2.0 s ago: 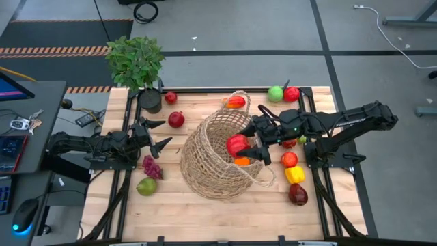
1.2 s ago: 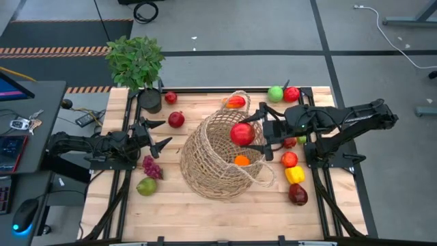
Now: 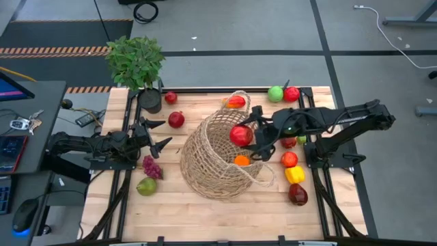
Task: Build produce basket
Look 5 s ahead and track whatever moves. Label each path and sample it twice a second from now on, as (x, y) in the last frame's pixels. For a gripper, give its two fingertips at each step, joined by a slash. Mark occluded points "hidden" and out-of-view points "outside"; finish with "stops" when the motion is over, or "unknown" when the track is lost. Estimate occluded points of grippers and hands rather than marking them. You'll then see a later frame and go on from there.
red apple: (241, 135) (238, 138) (235, 142) (231, 144) (224, 141) (224, 142) (225, 146) (223, 146) stops
robot's right gripper: (240, 148)/(236, 127) (235, 151)/(231, 132) (233, 154)/(227, 136) (231, 156)/(225, 139) (223, 152)/(219, 134) (220, 149)/(219, 131) (224, 158)/(222, 142) (224, 156)/(223, 140) (223, 155)/(223, 139) (221, 147)/(222, 131) (231, 143)/(230, 128)

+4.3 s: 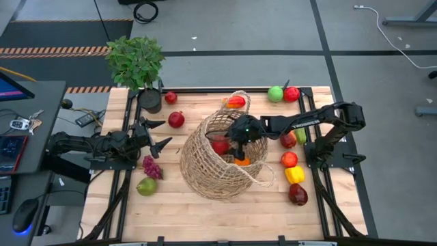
red-yellow mango: (234, 102) (234, 102) (234, 102) (234, 102) (234, 102) (234, 102) (234, 102) (235, 102) (236, 102) (240, 100) (253, 94)
robot's right gripper: (223, 153)/(224, 137) (223, 143)/(224, 127) (250, 141)/(249, 126) (257, 123)/(262, 112) (246, 103)/(253, 96) (234, 99)/(239, 91) (228, 103)/(231, 93) (230, 108)/(233, 97) (232, 109)/(235, 101) (235, 103)/(240, 96) (247, 97)/(253, 90)

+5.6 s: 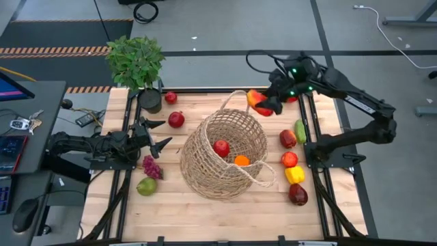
red-yellow mango: (259, 103) (255, 122) (245, 127) (235, 131) (234, 133) (240, 134) (243, 133) (236, 135) stops
robot's right gripper: (255, 107)/(258, 98) (253, 129)/(250, 115) (247, 134)/(240, 119) (234, 141)/(226, 128) (235, 142)/(229, 128) (241, 141)/(237, 126) (244, 147)/(238, 130) (238, 138)/(231, 124) (258, 116)/(249, 106) (255, 117)/(246, 108) (238, 141)/(235, 133)

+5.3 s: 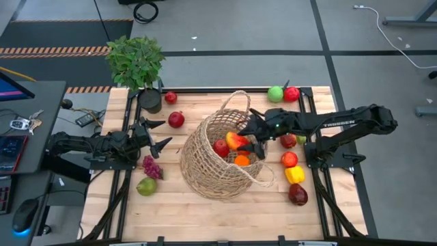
red-yellow mango: (238, 143) (233, 144) (226, 150) (229, 153) stops
red-yellow pomegranate: (288, 139) (288, 139) (288, 139) (288, 139) (288, 139) (288, 139) (288, 139) (288, 139) (288, 139) (288, 139) (282, 132)
robot's right gripper: (237, 149)/(236, 136) (231, 153)/(230, 139) (228, 160)/(225, 147) (230, 163)/(227, 149) (231, 159)/(229, 142) (253, 142)/(253, 125) (272, 135)/(279, 122) (280, 140)/(292, 132) (281, 139)/(294, 132) (280, 142)/(293, 136) (279, 142)/(289, 138)

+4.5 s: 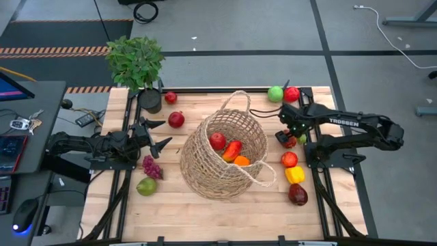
red-yellow pomegranate: (288, 139) (282, 132) (277, 125) (269, 118) (259, 110) (255, 118) (249, 126) (238, 131) (231, 135) (223, 133) (227, 123)
robot's right gripper: (280, 142)/(293, 136) (279, 142)/(289, 138) (272, 135)/(281, 130) (264, 112)/(272, 107) (256, 108)/(258, 99) (255, 125)/(252, 113) (252, 133)/(248, 116) (236, 144)/(231, 127) (233, 146)/(227, 131) (224, 145)/(221, 126) (223, 123)/(228, 111)

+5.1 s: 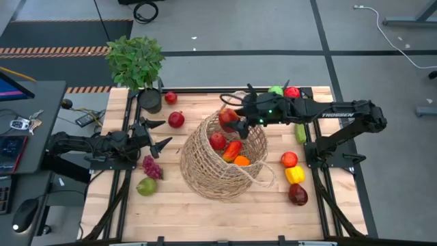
red-yellow mango: (231, 151) (231, 151) (231, 151) (231, 151) (235, 150) (240, 147) stops
red-yellow pomegranate: (229, 120) (228, 129) (226, 138) (225, 146) (227, 149) (227, 150) (227, 152) (227, 153) stops
robot's right gripper: (225, 124)/(232, 115) (228, 134)/(236, 133) (230, 125)/(241, 127) (218, 146)/(229, 144) (217, 154)/(225, 145) (220, 155)/(228, 146) (222, 156)/(230, 145) (224, 160)/(229, 147) (222, 161)/(226, 147) (226, 155)/(228, 139) (245, 109)/(251, 92)

